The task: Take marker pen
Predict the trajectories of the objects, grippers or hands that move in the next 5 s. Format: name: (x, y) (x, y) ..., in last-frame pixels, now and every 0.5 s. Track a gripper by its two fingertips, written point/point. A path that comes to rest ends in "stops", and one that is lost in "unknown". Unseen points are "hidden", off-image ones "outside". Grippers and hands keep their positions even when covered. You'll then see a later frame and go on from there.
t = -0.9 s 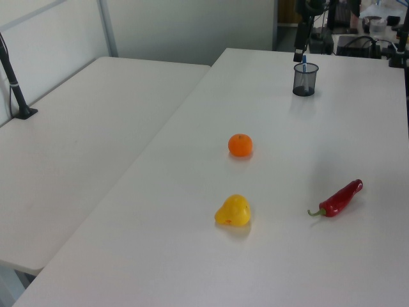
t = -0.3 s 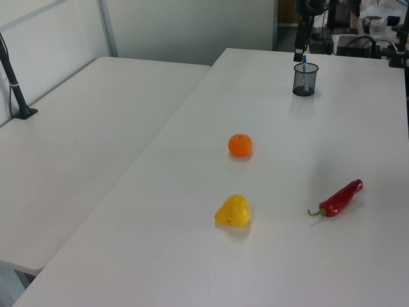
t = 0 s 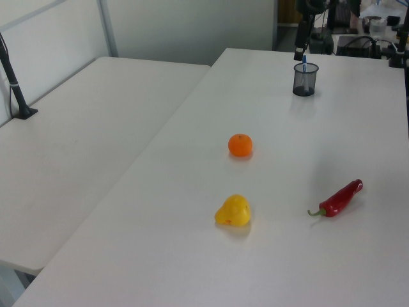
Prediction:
gripper: (302, 50)/(298, 60) (305, 47)/(298, 57) (307, 31)/(296, 39) (311, 22)/(296, 31) (317, 23)/(295, 28) (315, 34)/(292, 35) (314, 43)/(296, 45) (315, 51)/(299, 52) (312, 56)/(298, 57) (310, 61)/(301, 61) (307, 60)/(302, 60)

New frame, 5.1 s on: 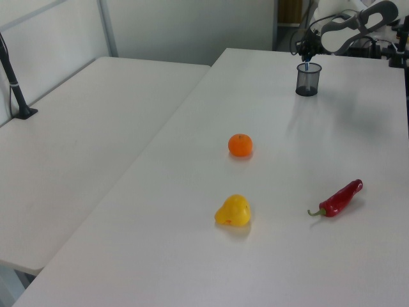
blue and white marker pen: (307, 74) (306, 59) (308, 25) (306, 21) (290, 55) (295, 103) (297, 137) (294, 161) (303, 175) (302, 182) (302, 182)
gripper: (307, 60)/(302, 60) (307, 42)/(302, 42) (311, 4)/(307, 4) outside (283, 36)/(278, 36) (279, 90)/(276, 92) (276, 129)/(275, 132) (272, 153)/(271, 156) (282, 168)/(281, 171) (282, 165)/(279, 174) (281, 157)/(277, 172)

